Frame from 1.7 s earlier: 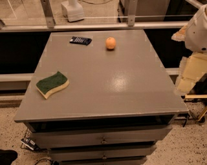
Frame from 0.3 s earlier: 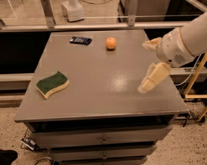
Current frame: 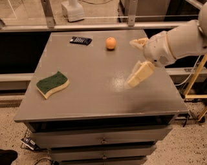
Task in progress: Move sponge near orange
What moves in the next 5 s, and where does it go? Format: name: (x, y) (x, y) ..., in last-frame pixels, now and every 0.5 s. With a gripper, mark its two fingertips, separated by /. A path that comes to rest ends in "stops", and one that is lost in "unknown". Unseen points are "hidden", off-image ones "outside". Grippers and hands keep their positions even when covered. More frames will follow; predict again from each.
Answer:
green and yellow sponge: (52, 85) (52, 85) (52, 85) (52, 85) (52, 85) (52, 85) (52, 85) (52, 85) (50, 87) (49, 87) (48, 87)
robot gripper: (130, 43)/(126, 86) (125, 43)/(119, 85) (113, 43)/(107, 83) (99, 43)/(94, 82) (85, 43)/(80, 81) (76, 50)/(69, 87) (71, 57)/(62, 93) (65, 64)/(57, 95) (58, 73)/(52, 92) (56, 73)/(51, 92) (55, 73)/(50, 91)

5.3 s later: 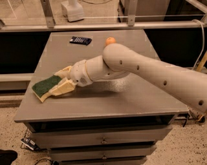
green and yellow sponge: (48, 88) (51, 81) (54, 74) (74, 61) (93, 53) (108, 48) (114, 47) (132, 40) (147, 33) (149, 32) (151, 34)
robot gripper: (55, 74)/(49, 92) (59, 67)/(53, 86) (62, 60)/(57, 79) (82, 46)/(76, 67) (102, 39)/(95, 59) (117, 34)/(108, 56) (125, 34)/(114, 55) (142, 30)/(131, 47) (157, 25)/(146, 39) (160, 23)/(148, 37) (161, 25)/(149, 38)

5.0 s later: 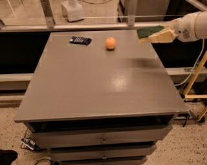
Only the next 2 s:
green and yellow sponge: (151, 34) (148, 40) (143, 45) (139, 47) (138, 48)
robot gripper: (161, 25)/(149, 38) (158, 32)/(146, 44) (151, 37)/(141, 48) (148, 39)/(138, 51) (147, 40)/(137, 51)

